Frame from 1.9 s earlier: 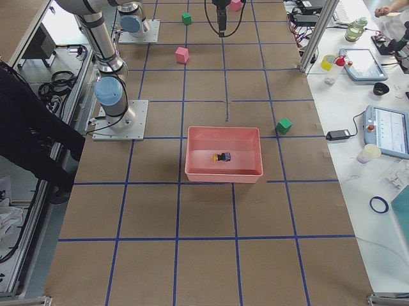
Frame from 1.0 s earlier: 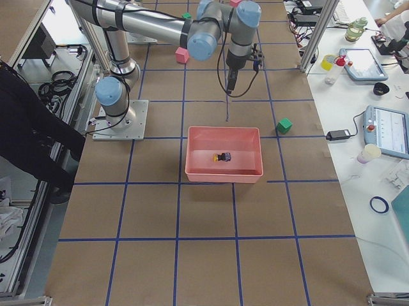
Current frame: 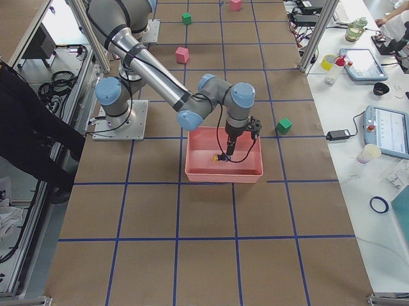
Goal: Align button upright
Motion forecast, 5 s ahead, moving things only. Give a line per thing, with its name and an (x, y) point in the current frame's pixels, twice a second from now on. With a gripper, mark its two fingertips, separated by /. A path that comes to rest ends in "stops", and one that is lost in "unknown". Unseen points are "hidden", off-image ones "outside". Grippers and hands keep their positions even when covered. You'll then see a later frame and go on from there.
yellow-capped black push button: (222, 157) (222, 157) (222, 157) (222, 157) (222, 157) (222, 157) (222, 157) (222, 157) (223, 156) (226, 155) (235, 142)
robot's right gripper: (231, 138)/(228, 154) (226, 144)/(225, 160) (225, 145)/(224, 161) (227, 142)/(228, 159) (227, 144)/(228, 161) (226, 145)/(227, 162) (225, 146)/(227, 163) (224, 147)/(225, 164) (222, 152)/(223, 163) (225, 153)/(226, 161) (235, 142)/(237, 150)

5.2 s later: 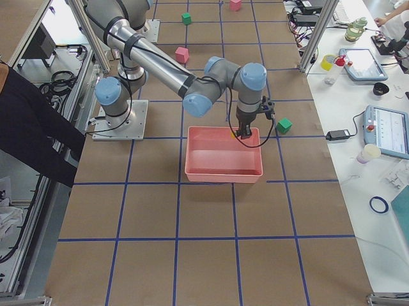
yellow-capped black push button: (240, 134) (245, 100) (241, 79) (233, 65) (229, 65) (226, 65) (223, 65) stops
robot's right gripper: (241, 131)/(243, 139) (249, 96)/(250, 103) (246, 71)/(246, 77) (234, 64)/(234, 69) (227, 66)/(227, 71) (225, 64)/(225, 69) (224, 64)/(224, 69) (224, 58)/(224, 69) (223, 57)/(224, 68) (230, 51)/(231, 62) (228, 46)/(228, 59)

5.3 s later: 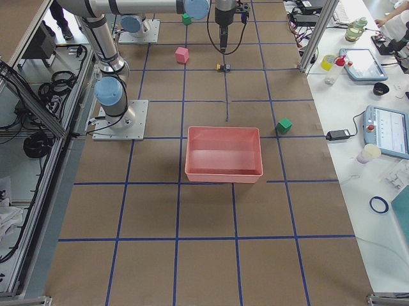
robot's left gripper: outside/(217, 0) (218, 4)/(220, 11) (219, 24)/(220, 31) (220, 39)/(221, 46) (221, 51)/(222, 58) (220, 59)/(221, 66) (219, 62)/(219, 69) (218, 67)/(219, 71) (218, 67)/(219, 70) (216, 65)/(219, 68) (216, 62)/(220, 64)

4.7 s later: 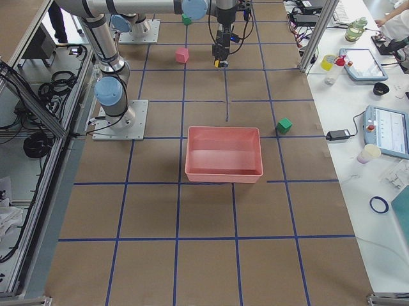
robot's left gripper: (216, 65)/(219, 67) (216, 61)/(219, 62) (213, 58)/(217, 59) (211, 61)/(217, 62) (214, 58)/(221, 58) (213, 59)/(220, 59) (213, 62)/(219, 62) (213, 63)/(219, 63) (213, 59)/(224, 60) (226, 38)/(240, 38) (228, 15)/(237, 20)

